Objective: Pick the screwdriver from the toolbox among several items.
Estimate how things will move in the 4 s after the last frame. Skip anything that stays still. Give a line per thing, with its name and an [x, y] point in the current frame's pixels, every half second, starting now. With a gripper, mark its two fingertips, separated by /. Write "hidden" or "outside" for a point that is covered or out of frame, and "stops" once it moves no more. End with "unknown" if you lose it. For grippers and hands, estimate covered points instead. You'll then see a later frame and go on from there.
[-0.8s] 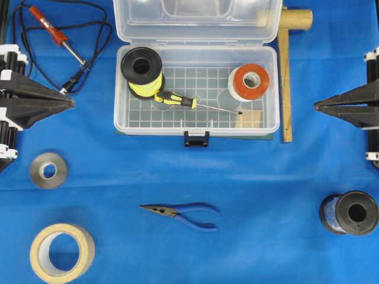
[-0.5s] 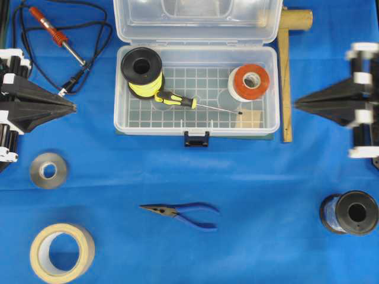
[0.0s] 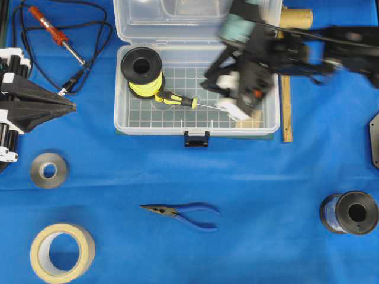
yellow and black screwdriver: [198, 104] [199, 101] [200, 99] [201, 97] [192, 160] [188, 190] stops
right gripper: [205, 75]/[202, 85] [197, 78]/[193, 87] [189, 80]/[185, 90] [181, 83]/[176, 93] [175, 151]/[171, 161] [170, 183]/[168, 194] [171, 182]/[168, 198] [210, 161]/[208, 184] [275, 128]/[274, 157]

